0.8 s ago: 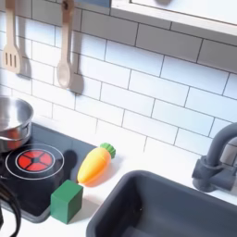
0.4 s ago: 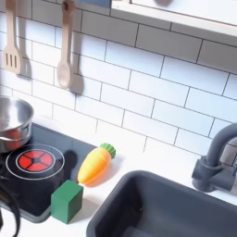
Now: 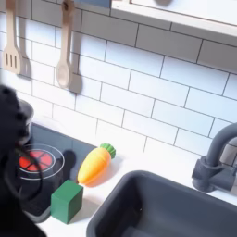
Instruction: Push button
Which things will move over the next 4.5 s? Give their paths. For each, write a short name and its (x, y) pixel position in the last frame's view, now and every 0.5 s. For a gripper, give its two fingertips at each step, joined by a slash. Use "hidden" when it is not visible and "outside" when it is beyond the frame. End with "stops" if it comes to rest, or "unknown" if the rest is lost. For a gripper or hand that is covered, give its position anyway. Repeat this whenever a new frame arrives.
black robot gripper: outside (6, 213)/(0, 213) (4, 173)/(0, 173) (6, 121)/(0, 121) (10, 83)/(3, 82) (17, 54)/(8, 53) (20, 30)/(11, 29) (20, 12)/(10, 11) outside outside

